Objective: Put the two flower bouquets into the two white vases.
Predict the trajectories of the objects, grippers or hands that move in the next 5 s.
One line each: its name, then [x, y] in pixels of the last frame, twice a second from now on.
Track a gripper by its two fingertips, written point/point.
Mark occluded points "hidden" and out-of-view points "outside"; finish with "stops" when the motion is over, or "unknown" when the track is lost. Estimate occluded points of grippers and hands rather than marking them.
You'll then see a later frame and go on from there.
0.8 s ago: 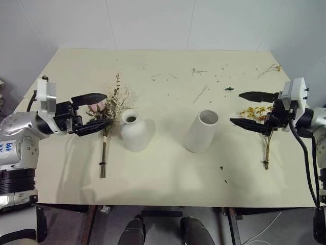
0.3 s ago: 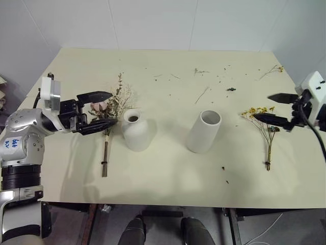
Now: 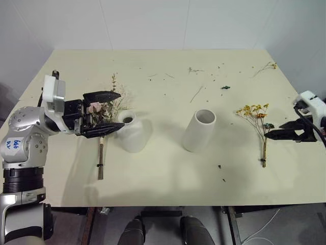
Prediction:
yellow sunflower bouquet: [257, 128] [257, 128] [243, 132] [241, 57] [243, 34] [220, 55] [209, 80] [202, 100] [199, 100] stops
left gripper: [121, 95]/[125, 125] [120, 99]/[124, 130] [118, 95]/[124, 128] [119, 90]/[125, 120] [119, 89]/[125, 117] [117, 88]/[124, 116] [103, 85]/[113, 111] [85, 93]/[99, 114] [79, 128]/[98, 136] [100, 135]/[116, 143] [99, 138]/[103, 140]
right gripper: [279, 127]/[264, 135] [267, 138]/[255, 144] [261, 137]/[257, 140] [246, 75]/[244, 77] [239, 51]/[236, 54] [217, 84]/[215, 86] [222, 90]/[214, 100] [234, 86]/[223, 105] [237, 88]/[231, 111] [233, 93]/[228, 119] [232, 94]/[227, 121]

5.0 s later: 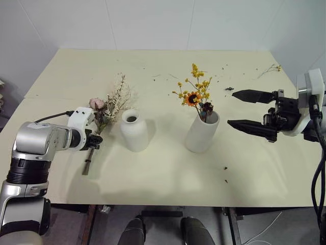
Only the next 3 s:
pink rose bouquet: [104, 118] [95, 83] [87, 47] [92, 35] [102, 45] [111, 63] [116, 78]
left gripper: [99, 138]/[103, 140] [100, 102]/[104, 105] [101, 67]/[104, 70] [111, 56]/[114, 60] [122, 73]/[126, 77] [115, 88]/[127, 99] [100, 92]/[120, 115]
right gripper: [232, 94]/[227, 121] [229, 93]/[224, 119] [227, 91]/[222, 116] [226, 89]/[220, 114] [229, 87]/[220, 111] [229, 87]/[221, 112] [231, 95]/[224, 120]

